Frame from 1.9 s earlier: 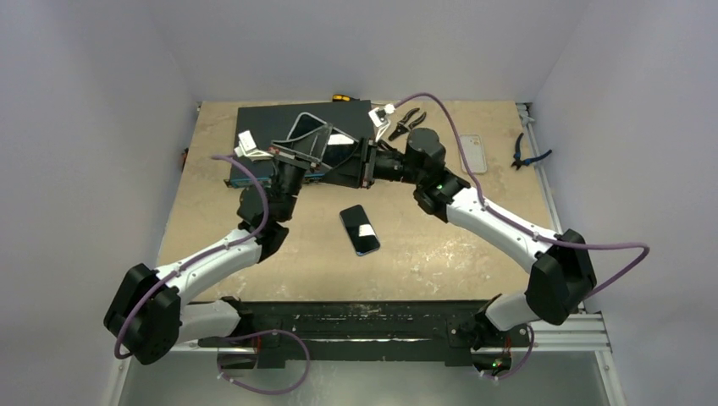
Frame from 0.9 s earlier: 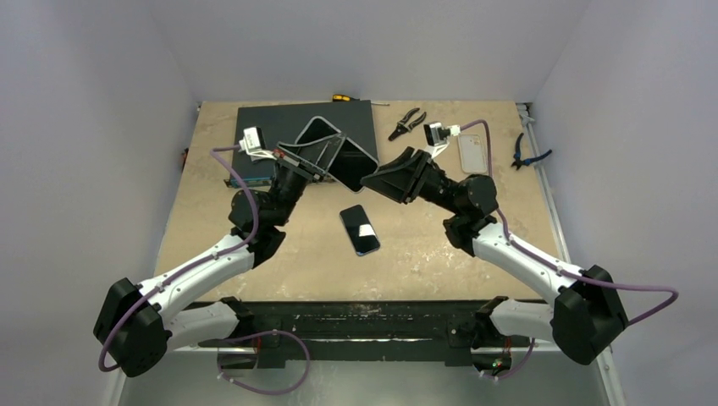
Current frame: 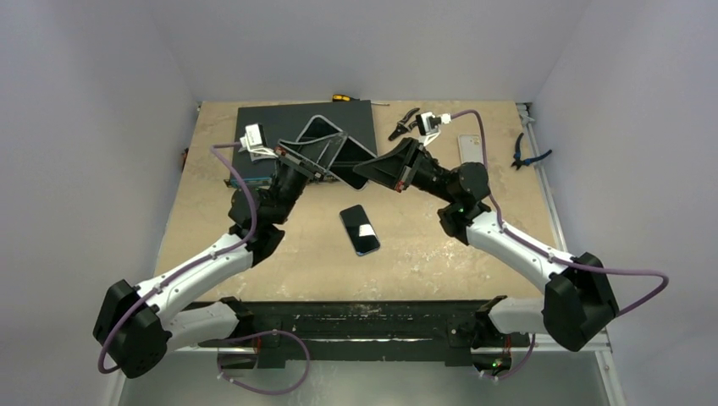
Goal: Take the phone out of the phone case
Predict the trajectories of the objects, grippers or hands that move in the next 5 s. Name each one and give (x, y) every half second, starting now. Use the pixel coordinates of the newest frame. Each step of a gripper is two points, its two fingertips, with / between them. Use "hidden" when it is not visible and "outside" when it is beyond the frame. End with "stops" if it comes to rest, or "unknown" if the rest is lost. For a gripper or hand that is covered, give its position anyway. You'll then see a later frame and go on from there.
black phone in a clear case: (337, 153) (354, 160) (355, 166) (355, 166) (355, 163) (353, 148) (347, 134) (348, 131) (350, 126) (359, 135) (365, 147)
robot's left gripper: (345, 132)/(345, 131) (325, 132)/(324, 134) (340, 141)/(338, 143) (342, 146)/(341, 147) (342, 148)/(341, 148) (333, 134)/(333, 134) (328, 124)/(327, 123) (330, 122)/(329, 122) (335, 117)/(334, 116) (348, 124)/(347, 123) (358, 140)/(357, 139)
robot's right gripper: (354, 167)/(353, 167) (375, 175)/(374, 174) (373, 181)/(372, 180) (373, 177)/(373, 176) (374, 173)/(374, 172) (376, 174)/(376, 168) (378, 169)/(377, 163) (371, 162)/(370, 158) (368, 158)/(368, 155) (372, 166)/(374, 161) (377, 183)/(378, 177)

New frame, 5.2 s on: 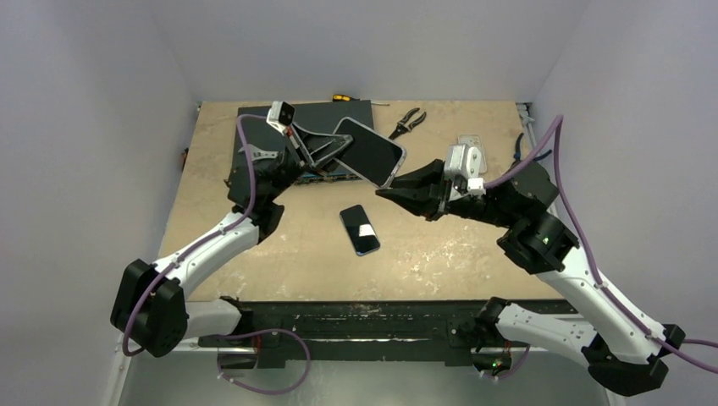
black phone in a clear case: (367, 153) (369, 153) (372, 149) (361, 136) (355, 133) stops
robot's left gripper: (360, 144)/(359, 143) (361, 145)/(359, 143) (354, 134)/(353, 133) (340, 121)/(339, 121) (336, 121)/(336, 121) (333, 123)/(333, 123) stops
robot's right gripper: (376, 187)/(378, 181) (381, 185)/(383, 179) (399, 186)/(407, 170) (417, 181)/(437, 157) (381, 154)/(397, 146) (392, 147)/(403, 144) (395, 148)/(406, 146) (397, 152)/(408, 150) (403, 151)/(419, 146) (385, 153)/(399, 148) (389, 150)/(400, 148)

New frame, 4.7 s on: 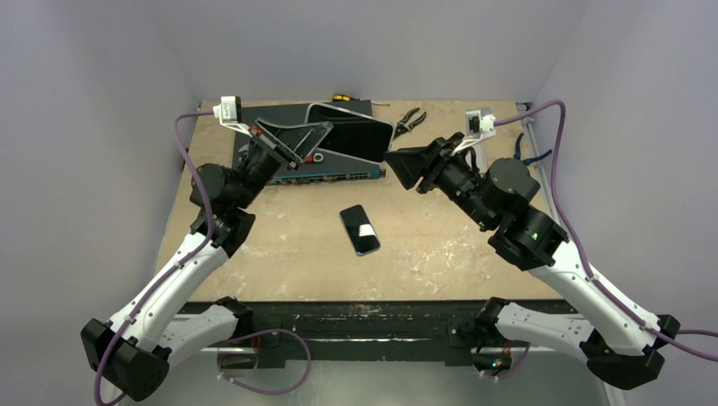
robot's right gripper: (387, 152)/(399, 148) (389, 150)/(399, 147) (391, 149)/(399, 148) (392, 145)/(399, 144) (398, 144)/(414, 144) (398, 137)/(413, 133) (390, 141)/(405, 136) (392, 140)/(406, 135) (389, 140)/(399, 136) (388, 139)/(395, 138) (387, 140)/(391, 139)

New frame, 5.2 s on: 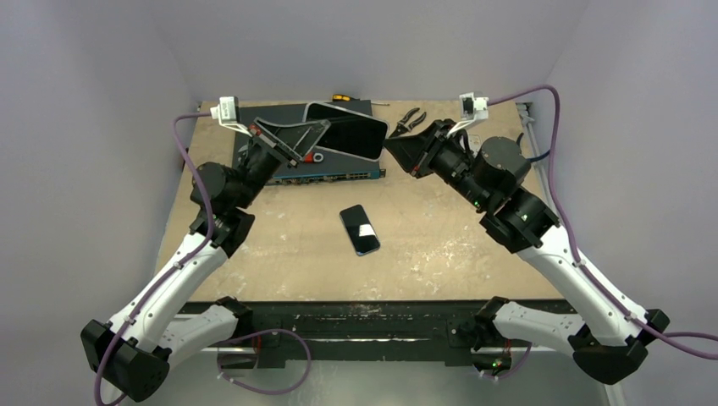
robot's right gripper: (386, 139)/(390, 139) (385, 139)/(389, 139) (383, 140)/(386, 140) (382, 141)/(387, 141) (381, 142)/(386, 142) (381, 143)/(386, 143) (381, 145)/(385, 145) (378, 142)/(384, 142) (376, 138)/(381, 138) stops

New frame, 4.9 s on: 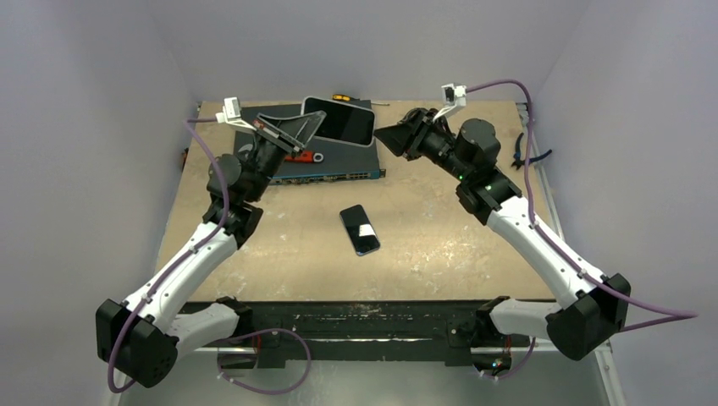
black phone in a clear case: (338, 121) (339, 122) (341, 122) (339, 119) (340, 118) (344, 121) (358, 134) (366, 151) (363, 158) stops
robot's left gripper: (323, 113)/(324, 112) (326, 114)/(326, 113) (330, 115)/(331, 114) (328, 109)/(329, 108) (326, 103)/(326, 102) (330, 106)/(330, 105) (343, 117)/(342, 117) (354, 131)/(354, 130) (359, 141)/(358, 138) (349, 152)/(346, 149) (356, 156)/(356, 153)
robot's right gripper: (371, 135)/(378, 135) (373, 135)/(380, 135) (373, 138)/(383, 139) (368, 133)/(379, 133) (365, 135)/(373, 135) (358, 151)/(362, 148) (355, 169)/(357, 165) (371, 166)/(371, 161) (369, 166)/(370, 166) (373, 166)/(373, 166) (371, 172)/(371, 173)

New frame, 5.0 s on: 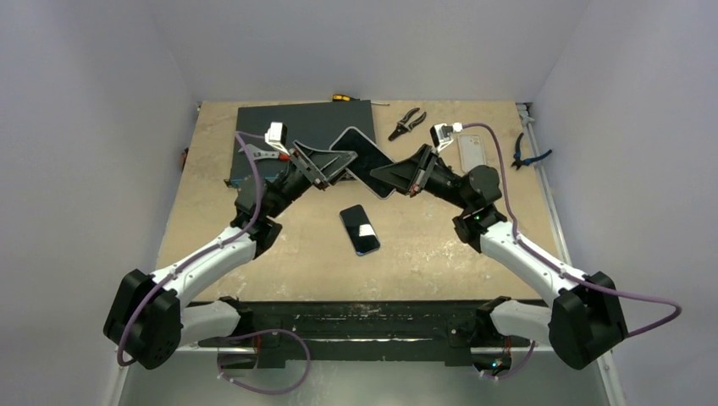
black phone in a clear case: (363, 163) (362, 168) (361, 164) (358, 158) (356, 156) (361, 153) (366, 154) (358, 155) (350, 152) stops
robot's left gripper: (356, 156)/(355, 153) (360, 158)/(360, 158) (354, 155)/(354, 154) (350, 152)/(350, 150) (350, 150)/(350, 148) (357, 148)/(356, 147) (361, 150)/(361, 149) (357, 150)/(356, 149) (344, 145)/(343, 144) stops
robot's right gripper: (372, 171)/(371, 172) (368, 177)/(368, 178) (371, 186)/(373, 183) (371, 183)/(372, 181) (368, 180)/(370, 178) (371, 180)/(375, 175) (379, 183)/(383, 176) (379, 183)/(384, 174) (374, 173)/(384, 155) (356, 172)/(361, 160) (353, 175)/(356, 167)

